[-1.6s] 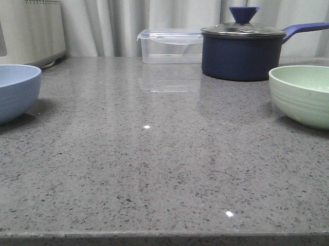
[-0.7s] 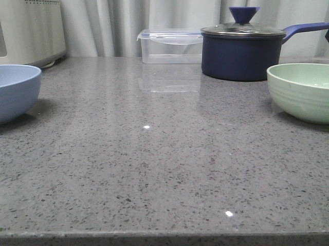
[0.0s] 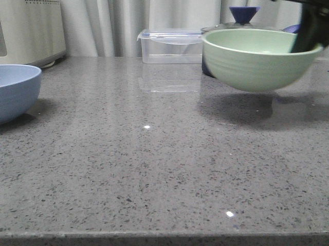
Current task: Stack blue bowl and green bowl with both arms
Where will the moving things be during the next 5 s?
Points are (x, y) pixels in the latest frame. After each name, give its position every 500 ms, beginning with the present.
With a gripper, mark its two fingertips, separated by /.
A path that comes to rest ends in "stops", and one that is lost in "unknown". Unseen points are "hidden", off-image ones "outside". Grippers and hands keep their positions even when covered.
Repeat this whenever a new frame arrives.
green bowl: (261, 60) (191, 69) (146, 80) (139, 92) (136, 97) stops
right gripper: (292, 59)/(307, 61) (225, 68)/(239, 69) (182, 74)/(197, 74) (174, 75)/(195, 76) (182, 84)/(201, 85) (202, 98)/(211, 98) (203, 110)/(208, 109) (195, 113)/(201, 112) stops

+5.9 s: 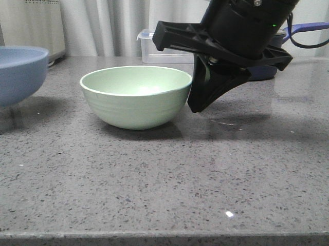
blue bowl: (11, 76) (68, 57) (114, 42) (124, 48) (134, 78) stops
left gripper: outside outside (74, 34)/(86, 32) (79, 34)/(94, 31) (71, 34)/(97, 28) (57, 18)/(81, 15) outside outside outside outside outside

